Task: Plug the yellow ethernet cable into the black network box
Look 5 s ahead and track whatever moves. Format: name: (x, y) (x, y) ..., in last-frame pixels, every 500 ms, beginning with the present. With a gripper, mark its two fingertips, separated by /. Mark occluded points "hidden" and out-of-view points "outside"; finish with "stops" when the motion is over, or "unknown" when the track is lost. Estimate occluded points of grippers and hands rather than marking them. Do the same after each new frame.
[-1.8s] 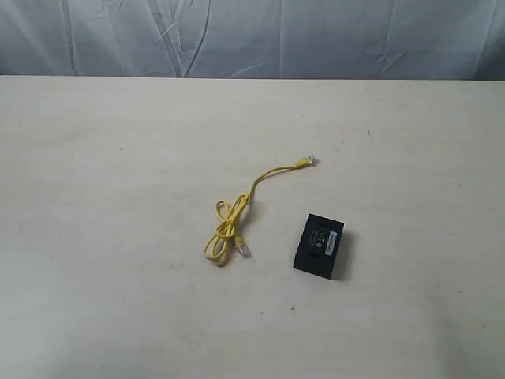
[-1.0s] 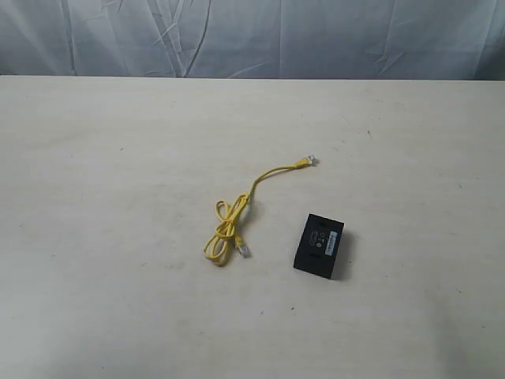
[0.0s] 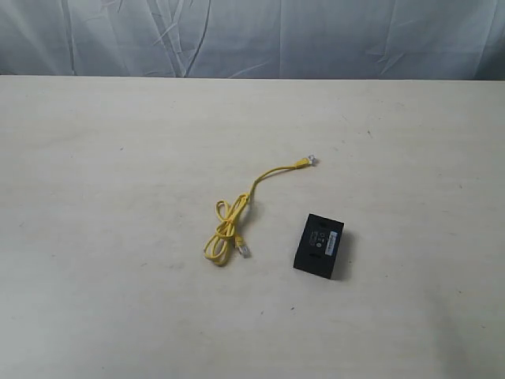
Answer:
yellow ethernet cable: (239, 216) (239, 216) (239, 216) (239, 216) (239, 216) (239, 216) (226, 228) (178, 257) (140, 278) (129, 283) (131, 280)
robot's left gripper: outside outside (132, 99)/(133, 99) (248, 139)/(248, 139) (285, 157)/(289, 162) (279, 158)/(286, 173) (270, 171)/(271, 173) (233, 184)/(233, 186) (193, 207)/(193, 210) (194, 206)/(195, 208) (196, 204)/(197, 206)

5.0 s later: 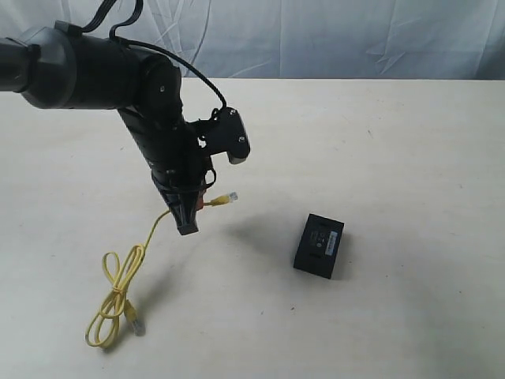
yellow ethernet cable: (131, 280) (137, 274) (138, 276) (135, 282) (136, 280) (134, 284) (139, 288) (142, 292) (146, 302) (166, 316) (174, 322)
black network box: (319, 246) (319, 246) (319, 246) (319, 246) (319, 242) (321, 235) (319, 234) stops
robot's left gripper: (196, 204)/(197, 206) (199, 202)/(200, 205) (207, 218)/(207, 220) (207, 216)/(207, 218) (209, 213)/(209, 216) (208, 218)/(209, 221) (217, 223)/(217, 225) (218, 221)/(218, 223) (218, 234)/(218, 236) (241, 242)/(242, 244) (247, 254)/(248, 256)
robot's right gripper: outside outside (378, 246)/(378, 246) (327, 287)/(327, 287) (327, 282)/(327, 282) (357, 259)/(357, 259) (359, 268)/(359, 268) (345, 260)/(345, 260) (352, 240)/(352, 240) (355, 204)/(355, 204) (349, 208)/(349, 208)

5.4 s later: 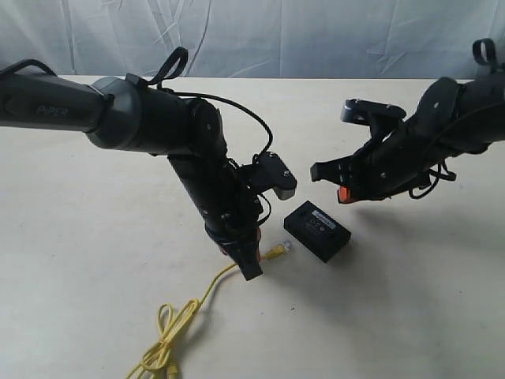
yellow ethernet cable: (180, 326) (184, 323) (188, 321) (192, 318) (193, 318) (193, 321) (194, 318) (191, 319) (187, 309) (183, 288) (187, 279)
black network box: (317, 231) (317, 231) (317, 231) (317, 231) (318, 231) (317, 231) (316, 231) (311, 232) (307, 229) (306, 219) (310, 209)
robot's left gripper: (253, 259)/(254, 261) (253, 258)/(254, 260) (257, 252)/(258, 254) (261, 250)/(261, 252) (262, 246)/(263, 248) (260, 252)/(261, 254) (263, 249)/(263, 251) (262, 252)/(263, 254) (256, 241)/(257, 243) (254, 224)/(254, 227) (264, 210)/(264, 212)
robot's right gripper: (341, 200)/(341, 200) (337, 212)/(337, 212) (329, 217)/(329, 217) (329, 217)/(329, 217) (329, 217)/(329, 217) (329, 218)/(329, 218) (328, 218)/(328, 218) (320, 228)/(320, 228) (318, 226)/(318, 226) (313, 223)/(313, 223) (327, 202)/(327, 202)

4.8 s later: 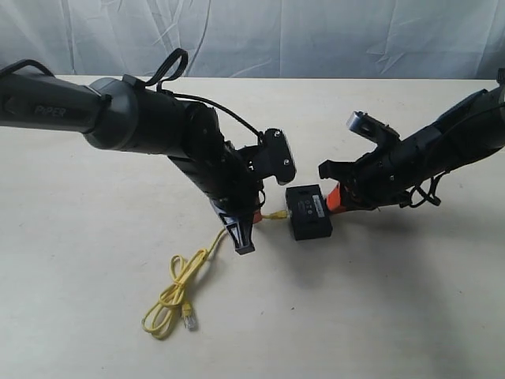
yellow ethernet cable: (185, 281) (191, 275) (192, 273) stops
black network box: (309, 212) (312, 206) (313, 202) stops
robot's left gripper: (258, 217)/(259, 220) (264, 209)/(264, 211) (265, 209)/(265, 211) (266, 207)/(266, 210) (264, 194)/(269, 213) (105, 102)/(105, 102) outside outside stops
robot's right gripper: (320, 213)/(320, 213) (328, 203)/(328, 203) (335, 206)/(335, 206) (361, 153)/(361, 153) (392, 120)/(392, 120) (485, 121)/(485, 121) outside outside outside outside outside

